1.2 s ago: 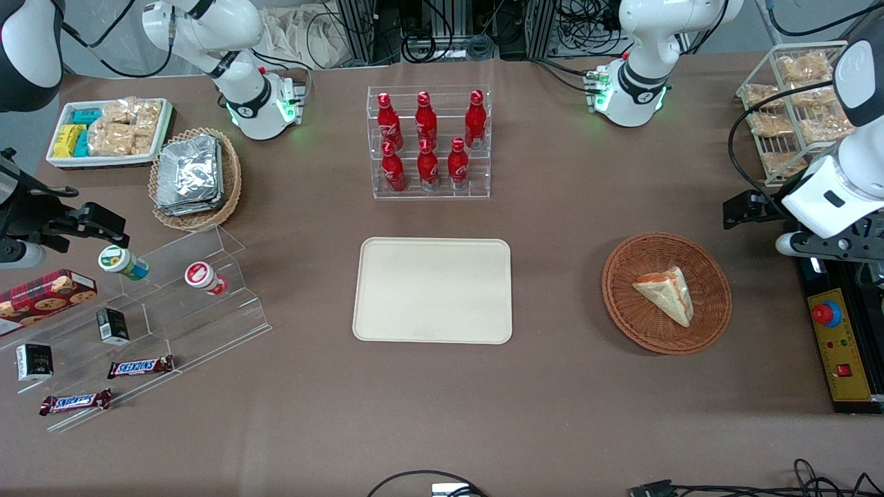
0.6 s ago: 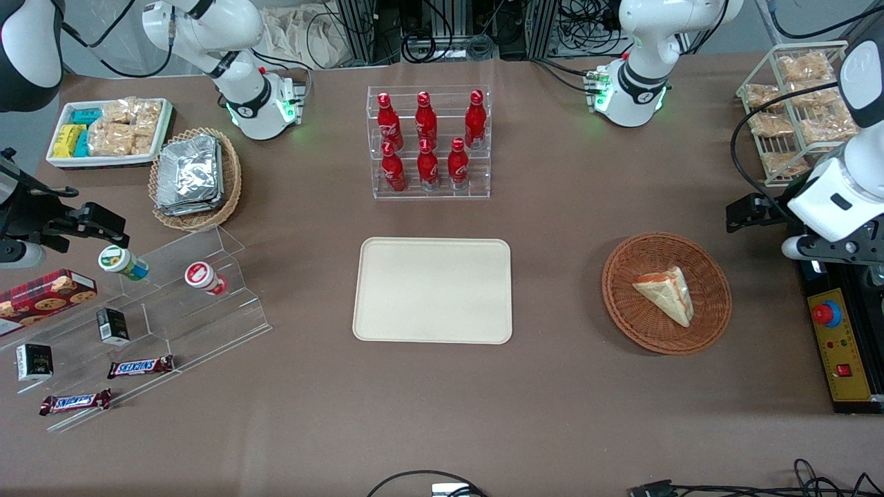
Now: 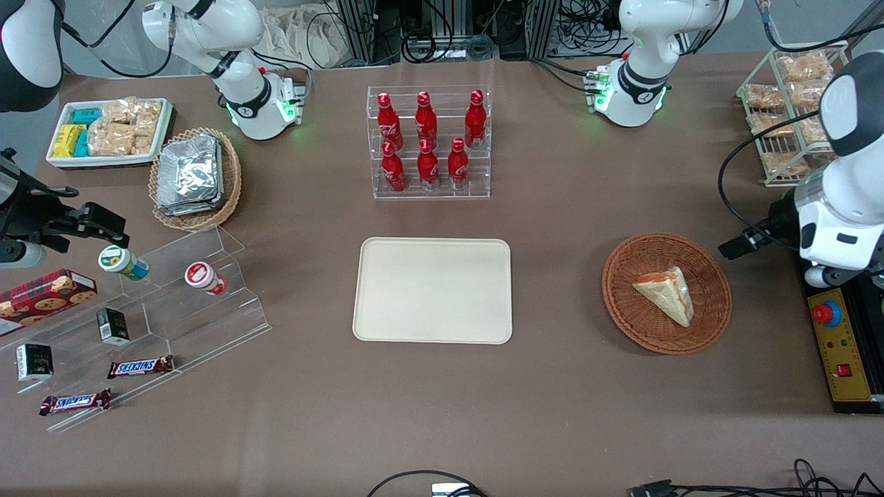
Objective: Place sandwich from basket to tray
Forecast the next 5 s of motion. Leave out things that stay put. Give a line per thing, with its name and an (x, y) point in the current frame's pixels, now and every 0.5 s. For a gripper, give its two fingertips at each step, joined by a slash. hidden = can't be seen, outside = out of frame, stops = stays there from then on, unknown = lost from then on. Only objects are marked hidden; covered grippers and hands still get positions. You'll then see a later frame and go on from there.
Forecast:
gripper: (725, 250)/(765, 226) (690, 282)/(718, 254) (666, 282)/(689, 255) (655, 294)/(677, 268) (658, 301)/(672, 284) (671, 292)/(679, 284) (656, 276)/(665, 272) (544, 263)/(554, 263) (488, 284)/(496, 284) (482, 286)/(489, 286) (471, 287)/(502, 287)

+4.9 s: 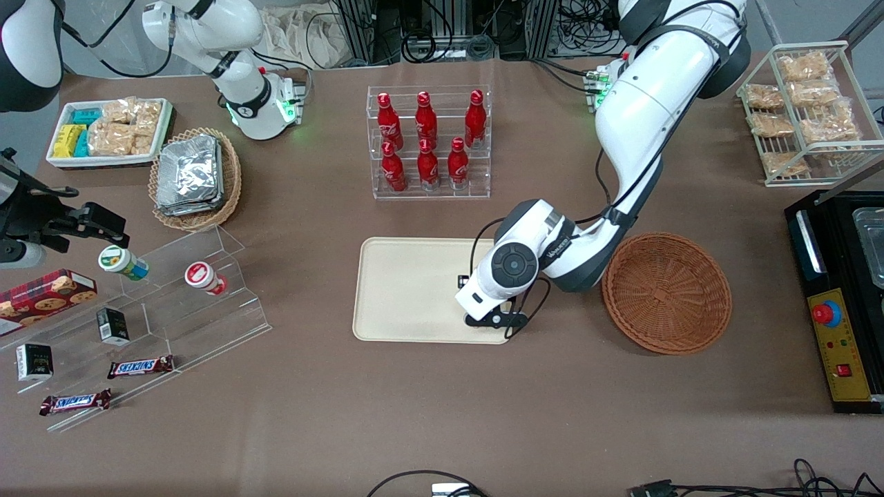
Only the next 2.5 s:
gripper: (474, 287)/(499, 287) (475, 292)/(514, 290) (529, 258)/(572, 252) (598, 231)/(644, 226) (699, 214)/(751, 215) (742, 203)/(798, 205)

